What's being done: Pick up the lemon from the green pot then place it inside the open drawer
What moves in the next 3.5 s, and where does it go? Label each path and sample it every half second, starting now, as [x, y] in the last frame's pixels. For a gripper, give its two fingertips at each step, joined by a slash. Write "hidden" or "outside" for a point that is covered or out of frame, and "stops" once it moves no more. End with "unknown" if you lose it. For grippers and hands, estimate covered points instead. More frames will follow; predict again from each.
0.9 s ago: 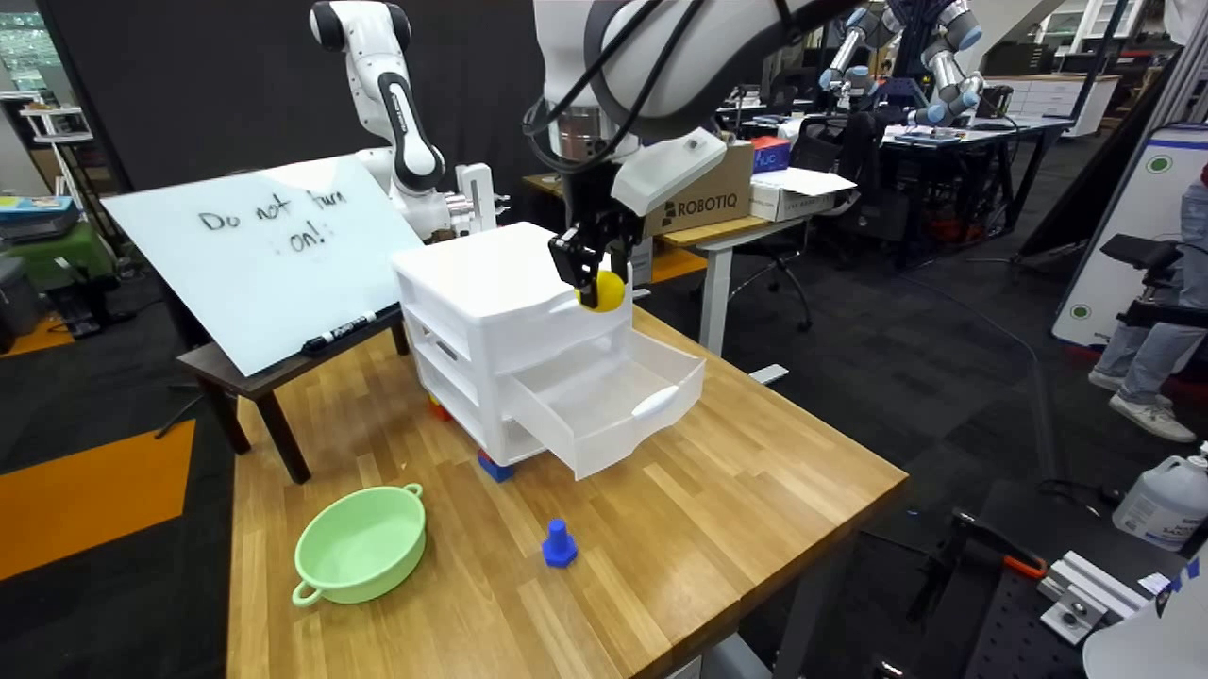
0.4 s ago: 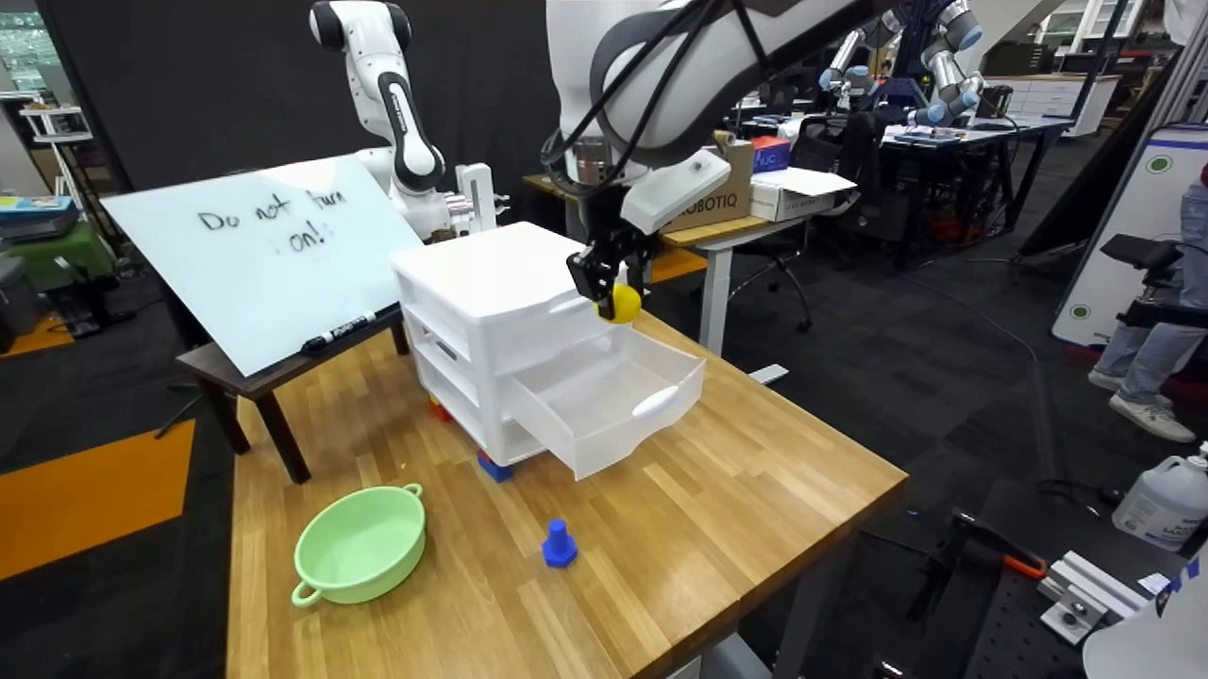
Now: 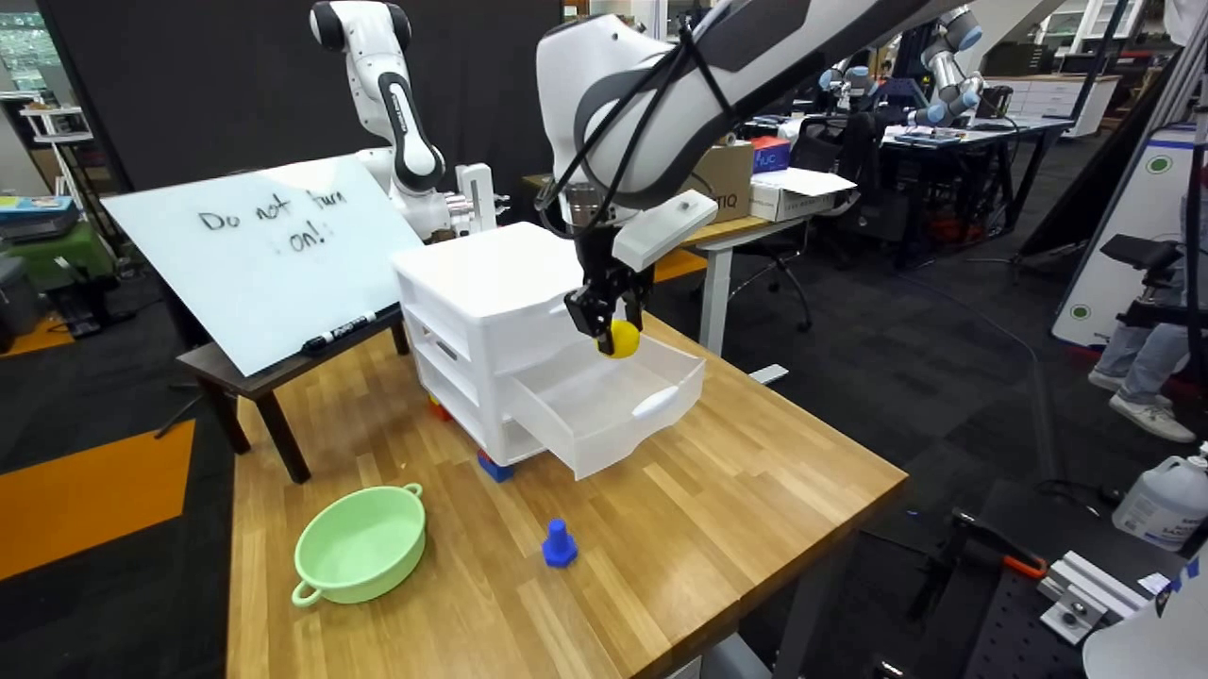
yellow lemon: [621, 339] [621, 371] [625, 387] [628, 395] [631, 403] stops
gripper: [631, 328]/[607, 349] [632, 361]/[608, 381] [636, 377]/[612, 396] [639, 377]/[615, 396] [647, 367]/[610, 395] [641, 357]/[601, 391] [649, 352]/[608, 404] [671, 447]/[625, 514]

